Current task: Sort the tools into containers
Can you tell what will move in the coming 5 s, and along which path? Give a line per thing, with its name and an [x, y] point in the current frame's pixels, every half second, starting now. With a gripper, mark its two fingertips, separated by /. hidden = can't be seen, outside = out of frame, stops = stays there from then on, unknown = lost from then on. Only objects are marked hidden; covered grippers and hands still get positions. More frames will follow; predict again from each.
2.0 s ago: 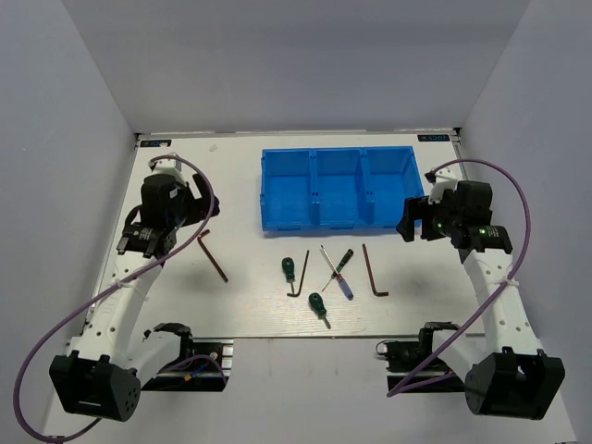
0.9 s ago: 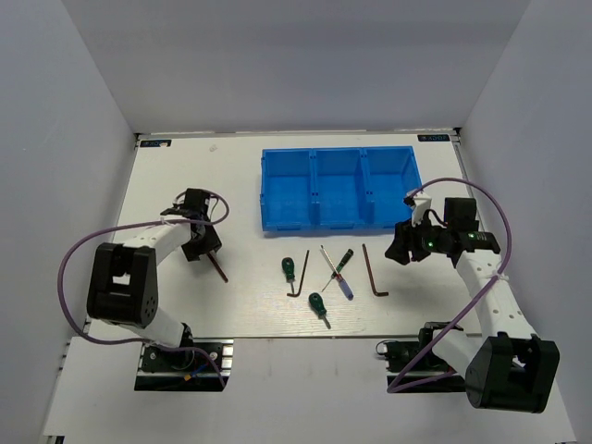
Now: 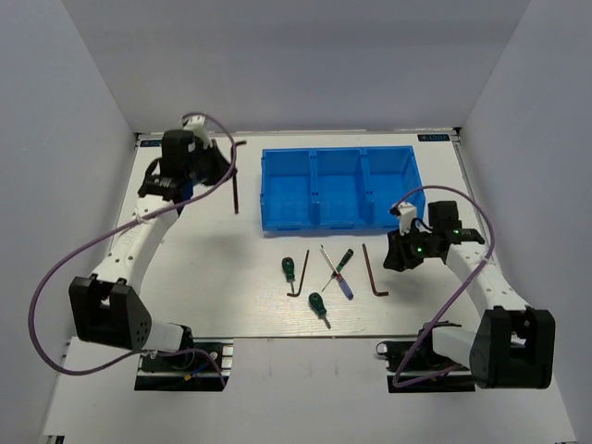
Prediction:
large brown hex key: [236, 176] [281, 186] [290, 190] [293, 196] stops
medium brown hex key: [371, 272] [371, 272] [371, 272] [372, 271] [361, 249] [329, 204] [292, 195] [296, 198] [296, 198] hidden [296, 198]
small brown hex key: [302, 276] [302, 276] [302, 276] [302, 276] [302, 276] [302, 276] [302, 276] [302, 276] [304, 275] [309, 261] [310, 260]
robot's left gripper: [236, 170]/[236, 170] [283, 183]/[283, 183] [289, 179]/[294, 178] [283, 177]/[296, 177] [277, 195]/[283, 195] [285, 242]/[297, 245] [296, 256]/[308, 260] [303, 265]/[314, 269] [314, 265]/[314, 265] [316, 219]/[316, 219] [306, 235]/[315, 239]
robot's right gripper: [384, 265]/[391, 261] [374, 270]/[385, 265] [366, 267]/[377, 262] [365, 265]/[373, 261] [371, 266]/[371, 266] [315, 190]/[315, 190] [279, 171]/[285, 170] [328, 149]/[337, 151] [370, 206]/[378, 206] [381, 233]/[381, 233] [379, 242]/[381, 241]

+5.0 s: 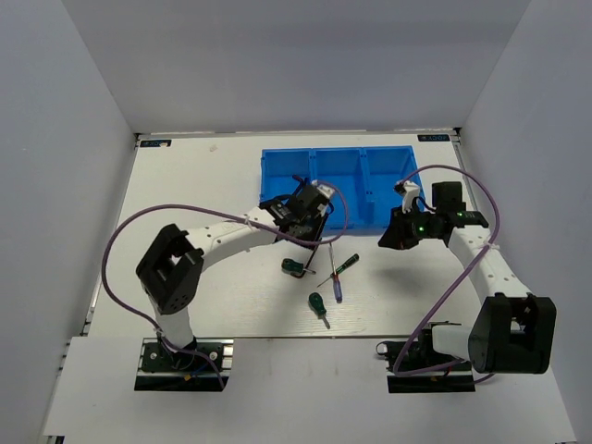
small brown hex key: [310, 260] [310, 260] [308, 260] [318, 241] [304, 209] [302, 201] [302, 201] [302, 201] hidden [302, 201] [302, 201]
thin black-green screwdriver: [339, 269] [339, 269] [339, 269] [339, 269] [339, 269] [339, 269] [339, 269] [339, 269] [342, 258] [352, 208] [343, 200]
blue-handled screwdriver: [335, 274] [335, 274] [335, 274] [335, 274] [335, 274] [335, 274] [335, 274] [335, 274] [336, 272] [328, 264] [327, 261]
robot's left gripper: [305, 240]/[314, 244] [310, 255]/[318, 259] [313, 259]/[313, 259] [329, 237]/[329, 237] [301, 190]/[301, 190] [286, 190]/[292, 191] [274, 197]/[284, 198] [277, 232]/[291, 235] [301, 245]/[314, 244] [314, 256]/[328, 256] [318, 268]/[333, 271]
robot's right gripper: [379, 243]/[381, 242] [379, 245]/[380, 245] [378, 246]/[379, 246] [378, 250]/[379, 249] [376, 253]/[380, 252] [359, 261]/[366, 253] [347, 266]/[347, 248] [354, 271]/[348, 258] [360, 258]/[358, 254] [367, 214]/[368, 210] [345, 188]/[356, 180]

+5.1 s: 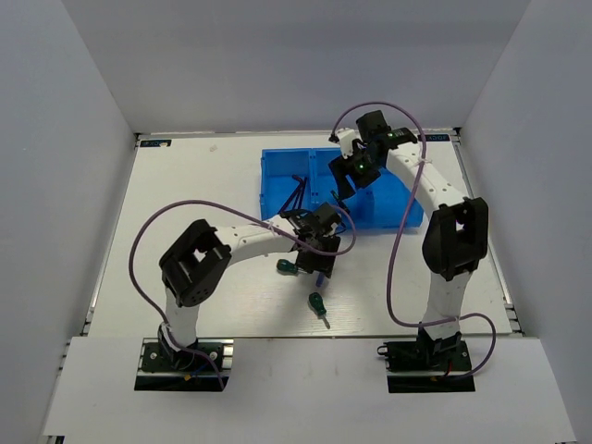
blue-handled screwdriver: [327, 261] [338, 241] [349, 221] [336, 237] [335, 237] [335, 237] hidden hidden [342, 244] hidden hidden
robot's left gripper: [314, 271]/[329, 275] [319, 269]/[321, 270] [359, 196]/[360, 196] [331, 198]/[337, 199] [328, 226]/[330, 227] [325, 241]/[330, 246] [318, 238]/[327, 246] [316, 243]/[324, 251] [326, 256]/[328, 258] [321, 234]/[323, 236] [336, 202]/[339, 203]
robot's right gripper: [341, 198]/[357, 187] [380, 218]/[380, 218] [384, 246]/[395, 243] [377, 259]/[391, 252] [378, 262]/[382, 258] [374, 261]/[378, 254] [375, 261]/[379, 255] [375, 263]/[379, 257] [375, 266]/[379, 260] [377, 264]/[381, 259] [382, 263]/[389, 255]

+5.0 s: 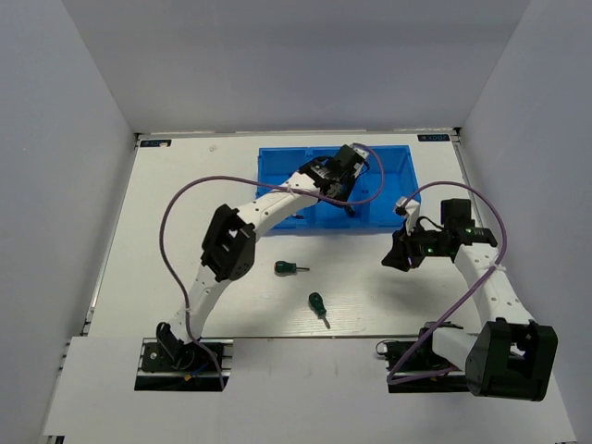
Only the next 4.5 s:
stubby green screwdriver: [319, 309] [319, 309] [319, 309] [320, 307] [323, 299] [348, 252] [381, 193] [383, 192] [384, 191] hidden
robot's left gripper: [337, 201]/[339, 202] [321, 203]/[340, 211] [256, 225]/[273, 227] [250, 243]/[272, 246] [249, 250]/[266, 253] [269, 260]/[289, 271] [279, 259]/[296, 277] [279, 261]/[293, 278] [320, 239]/[327, 248] [386, 185]/[395, 190]
robot's right gripper: [382, 261]/[388, 255] [367, 275]/[372, 266] [321, 302]/[328, 291] [311, 305]/[324, 291] [311, 304]/[318, 296] [346, 249]/[355, 242] [375, 191]/[386, 187] [372, 185]/[395, 180] [408, 210]/[408, 210] [430, 231]/[430, 231]

